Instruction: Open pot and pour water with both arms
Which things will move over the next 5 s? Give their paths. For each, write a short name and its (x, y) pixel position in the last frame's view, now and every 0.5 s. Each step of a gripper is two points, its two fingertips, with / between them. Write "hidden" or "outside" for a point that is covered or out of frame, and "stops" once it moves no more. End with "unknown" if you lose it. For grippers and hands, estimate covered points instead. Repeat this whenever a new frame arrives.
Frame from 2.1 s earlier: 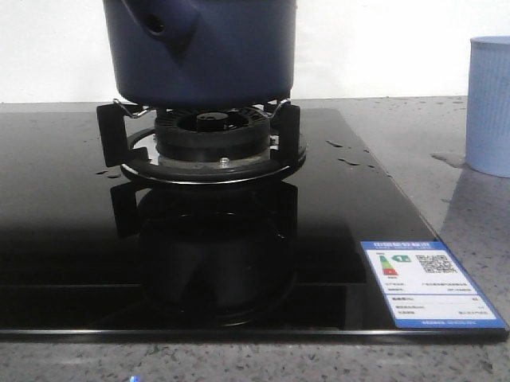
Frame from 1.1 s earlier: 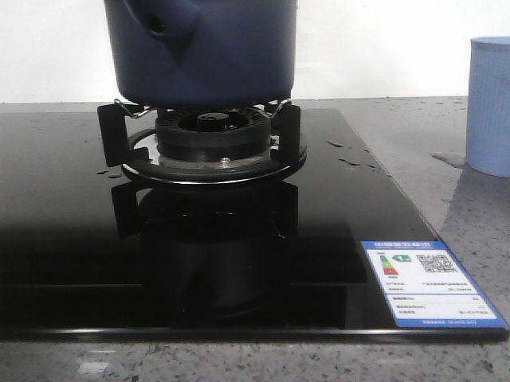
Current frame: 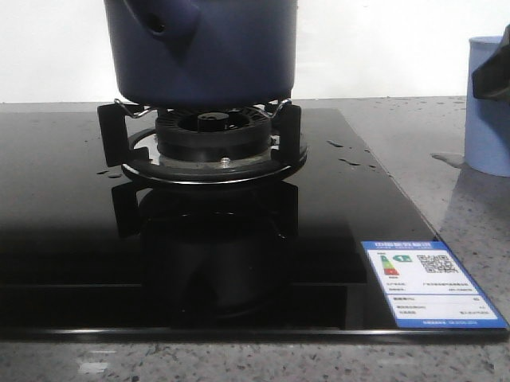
light blue ribbed cup: (489, 107) (489, 107) (485, 103) (482, 80) (446, 2) hidden hidden hidden hidden hidden hidden
right gripper: (475, 85)/(504, 80) (451, 83)/(483, 80) (453, 84)/(481, 80) (449, 61)/(478, 58) outside outside outside outside outside outside outside

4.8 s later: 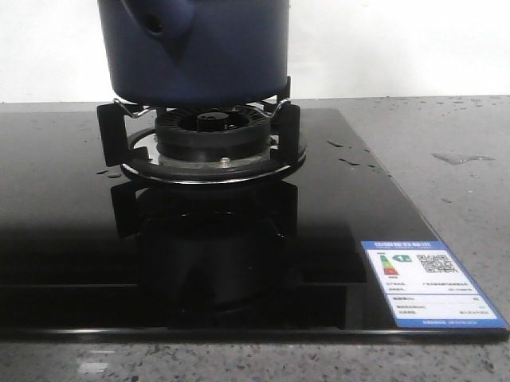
light blue ribbed cup: hidden hidden hidden hidden hidden (492, 59) (494, 102) (496, 109) stops

